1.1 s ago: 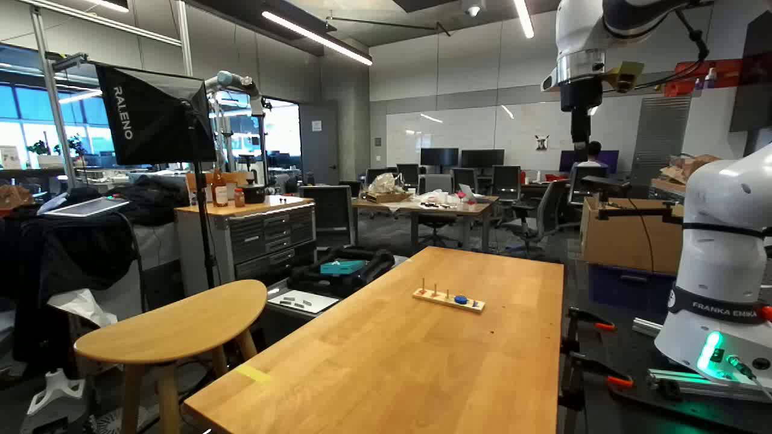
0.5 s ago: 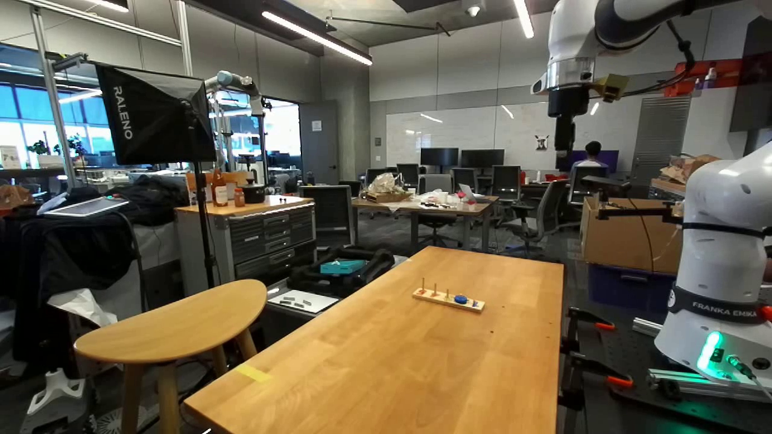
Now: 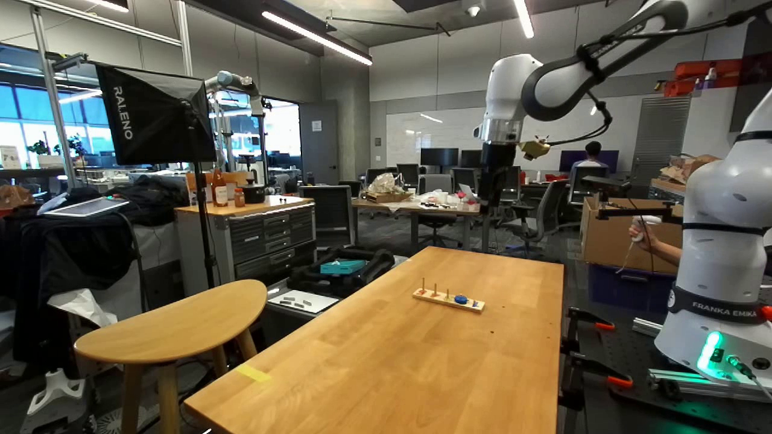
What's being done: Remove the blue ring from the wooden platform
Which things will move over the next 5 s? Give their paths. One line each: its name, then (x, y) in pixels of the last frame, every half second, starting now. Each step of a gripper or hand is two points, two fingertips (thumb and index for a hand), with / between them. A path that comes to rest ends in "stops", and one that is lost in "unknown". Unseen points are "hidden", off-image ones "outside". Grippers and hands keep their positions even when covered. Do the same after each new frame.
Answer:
blue ring: (461, 299) (461, 299) (461, 299) (461, 299) (461, 298) (462, 298) (461, 297) (462, 299) (464, 304) (467, 311) (469, 319)
human hand: (639, 218)/(631, 229) (627, 245)/(617, 254) (626, 262)/(615, 270) (624, 267)/(613, 278) (626, 272)/(615, 281) (628, 276)/(617, 284) (635, 253)/(624, 262) (634, 249)/(622, 257) (626, 257)/(615, 266) (632, 243)/(621, 253) (649, 210)/(639, 221)
gripper: (494, 206)/(485, 213) (466, 234)/(455, 246) (466, 262)/(455, 275) (470, 281)/(460, 296) (467, 287)/(456, 301) (466, 295)/(460, 303) (467, 296)/(460, 302) (458, 287)/(451, 293) (462, 291)/(456, 298) (472, 314)/(467, 323) (459, 294)/(449, 310)

